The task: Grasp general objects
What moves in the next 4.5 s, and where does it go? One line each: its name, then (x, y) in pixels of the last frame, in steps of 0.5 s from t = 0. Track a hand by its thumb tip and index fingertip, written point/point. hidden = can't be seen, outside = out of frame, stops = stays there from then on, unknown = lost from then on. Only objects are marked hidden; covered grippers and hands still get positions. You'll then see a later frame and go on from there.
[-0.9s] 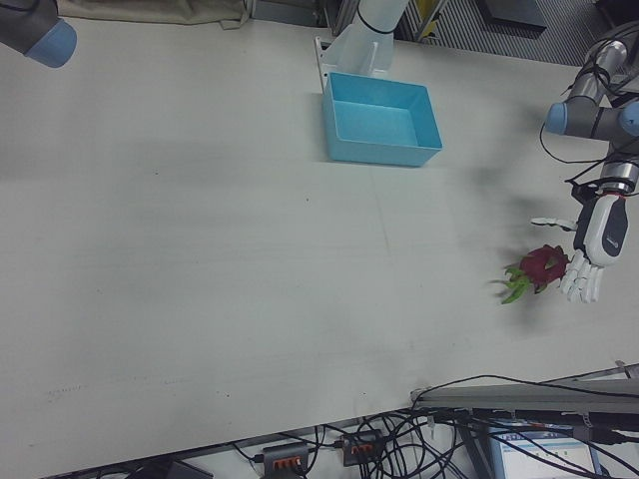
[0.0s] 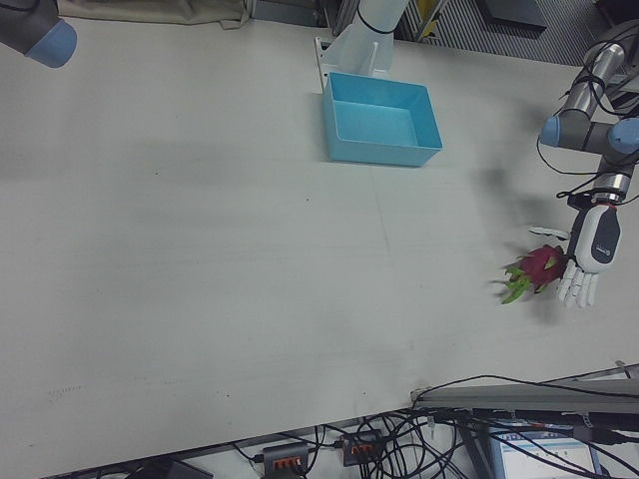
dragon fruit: (539, 268) (540, 267) (540, 267) (540, 260) (528, 236) (502, 194) (440, 133) (411, 113) (396, 112) (382, 112)
white robot hand: (530, 230)/(559, 297) (534, 230)/(557, 289) (537, 231)/(555, 281) (536, 229)/(554, 271) (529, 208)/(543, 248) (513, 170)/(516, 212) (459, 113)/(447, 155) (439, 91)/(415, 137) (436, 86)/(400, 137) (433, 81)/(386, 137)

